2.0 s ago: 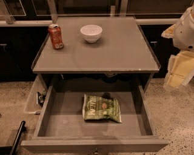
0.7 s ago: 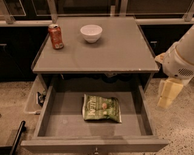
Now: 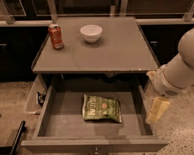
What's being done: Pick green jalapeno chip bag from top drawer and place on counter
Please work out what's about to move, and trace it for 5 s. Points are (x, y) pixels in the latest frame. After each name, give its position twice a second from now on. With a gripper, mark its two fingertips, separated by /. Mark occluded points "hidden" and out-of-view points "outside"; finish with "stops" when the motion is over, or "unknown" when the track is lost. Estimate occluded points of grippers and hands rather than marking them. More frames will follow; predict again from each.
robot gripper: (147, 74)/(149, 122) (143, 82)/(143, 126) (137, 85)/(137, 127) (130, 87)/(127, 128) (125, 87)/(121, 127) (120, 88)/(114, 127) (116, 91)/(108, 128) (112, 92)/(104, 127) (109, 92)/(101, 126) (107, 95)/(100, 122) (105, 97)/(100, 118)

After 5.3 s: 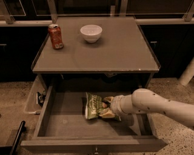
green jalapeno chip bag: (102, 107) (103, 107) (103, 106) (103, 102) (104, 94) (108, 82) (110, 77) (111, 73) (112, 60) (112, 49) (113, 44)
robot gripper: (104, 99)/(99, 115) (103, 99)/(100, 113) (103, 100)/(100, 110) (103, 95)/(101, 106) (103, 87)/(102, 98) (108, 74)/(106, 86) (110, 69)/(108, 81) (110, 65)/(109, 77) (112, 52)/(110, 64) (113, 41)/(111, 53) (113, 37)/(111, 48)

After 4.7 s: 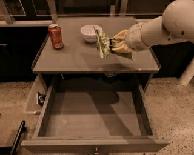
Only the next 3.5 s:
green jalapeno chip bag: (113, 45) (112, 43) (112, 41) (112, 44) (111, 46) (111, 48) (112, 50) (111, 51)
robot gripper: (113, 38)/(111, 49) (113, 36)/(111, 48) (112, 35)/(111, 46) (112, 38)/(110, 48) (112, 40)/(109, 50) (112, 41)/(109, 51) (112, 43)/(109, 53) (111, 41)/(109, 58)

